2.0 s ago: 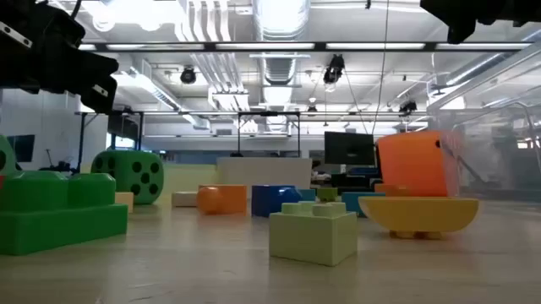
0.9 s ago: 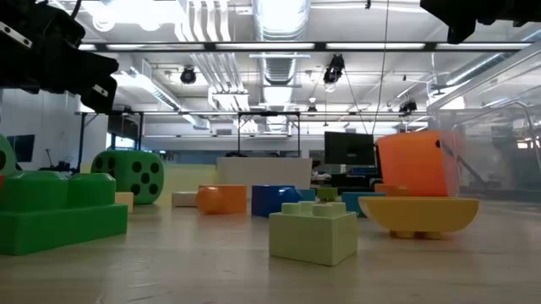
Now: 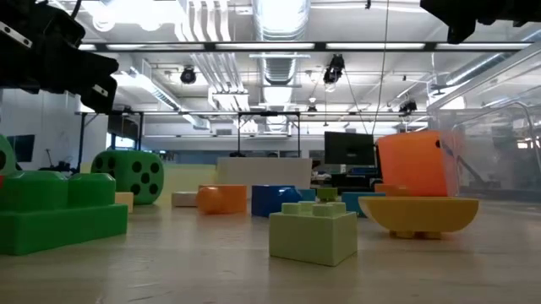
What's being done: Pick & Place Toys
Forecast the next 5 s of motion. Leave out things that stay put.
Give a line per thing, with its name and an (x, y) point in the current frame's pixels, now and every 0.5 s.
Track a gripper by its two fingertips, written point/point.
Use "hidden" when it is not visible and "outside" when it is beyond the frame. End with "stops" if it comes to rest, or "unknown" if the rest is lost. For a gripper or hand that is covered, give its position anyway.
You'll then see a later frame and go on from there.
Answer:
robot's left gripper: (115, 68)/(115, 68) (115, 68)/(115, 68) (120, 72)/(120, 72) (120, 72)/(120, 72) (120, 72)/(120, 72) (123, 63)/(123, 63) (131, 54)/(131, 54) (132, 27)/(132, 27) (143, 50)/(143, 50) (146, 58)/(146, 58) (146, 62)/(146, 62)
robot's right gripper: outside/(419, 3) outside/(419, 2) (429, 3)/(418, 21) (428, 3)/(418, 28) (416, 4)/(407, 26) (396, 27)/(390, 44) (364, 39)/(354, 50) (361, 106)/(350, 107) (372, 141)/(359, 137) (375, 148)/(361, 144) (385, 176)/(368, 172)

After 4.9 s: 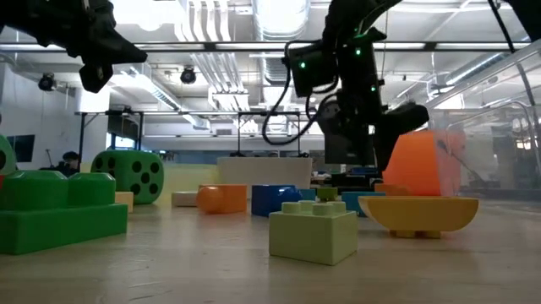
long orange toy block: (402, 194) (402, 194) (402, 194) (402, 194) (392, 192) (361, 187) (355, 187) stops
robot's right gripper: (383, 171)/(366, 167) (395, 179)/(376, 177) (392, 186)/(372, 183) (397, 190)/(376, 187) (392, 192)/(385, 191) (389, 190)/(387, 190) (381, 186)/(379, 186) (381, 185)/(379, 185) (379, 175)/(378, 174) (330, 151)/(330, 151) (323, 156)/(327, 154)

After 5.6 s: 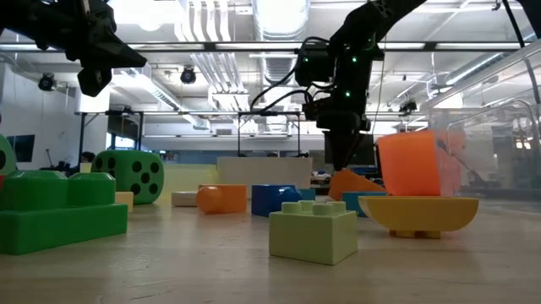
long orange toy block: (356, 187) (356, 187) (356, 187) (357, 176) (358, 148) (385, 71) (465, 46) (512, 66) (539, 99) (539, 125) (535, 132)
robot's right gripper: (336, 169)/(342, 166) (342, 182)/(347, 179) (345, 183)/(347, 182) (346, 181)/(348, 180) (347, 134)/(349, 136) (376, 60)/(379, 66) (451, 40)/(450, 47) (501, 51)/(497, 58) outside outside outside

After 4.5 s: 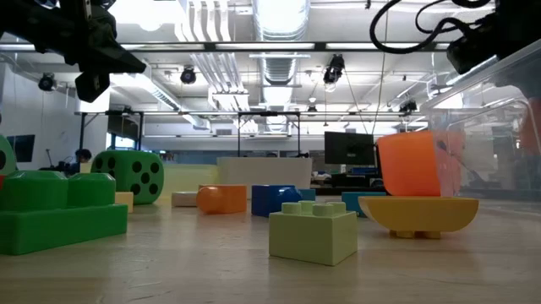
long orange toy block: (539, 125) (535, 132) (530, 140) (524, 147) (538, 153) (539, 169) (539, 181) (539, 186) stops
robot's right gripper: outside outside (533, 148)/(526, 151) (529, 144)/(532, 147) outside outside outside outside outside outside (517, 75)/(515, 93)

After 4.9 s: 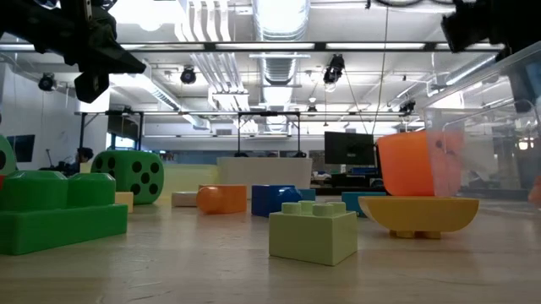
long orange toy block: (539, 186) (539, 186) (539, 185) (537, 184) (532, 183) (526, 183) stops
clear plastic bin: (490, 139) (490, 139) (488, 140) (485, 140) (481, 140) stops
robot's right gripper: (526, 93)/(524, 107) (530, 28)/(521, 44) outside outside outside outside outside outside outside outside outside

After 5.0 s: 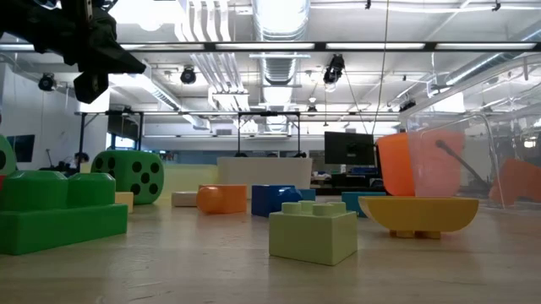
robot's left gripper: (144, 71)/(144, 71) (144, 72)/(144, 72) (143, 72)/(143, 72) (143, 72)/(143, 72) (144, 73)/(144, 73) (144, 73)/(144, 73) (144, 73)/(144, 73) (144, 73)/(144, 73) (144, 73)/(144, 73) (146, 71)/(146, 71) (160, 76)/(160, 76)

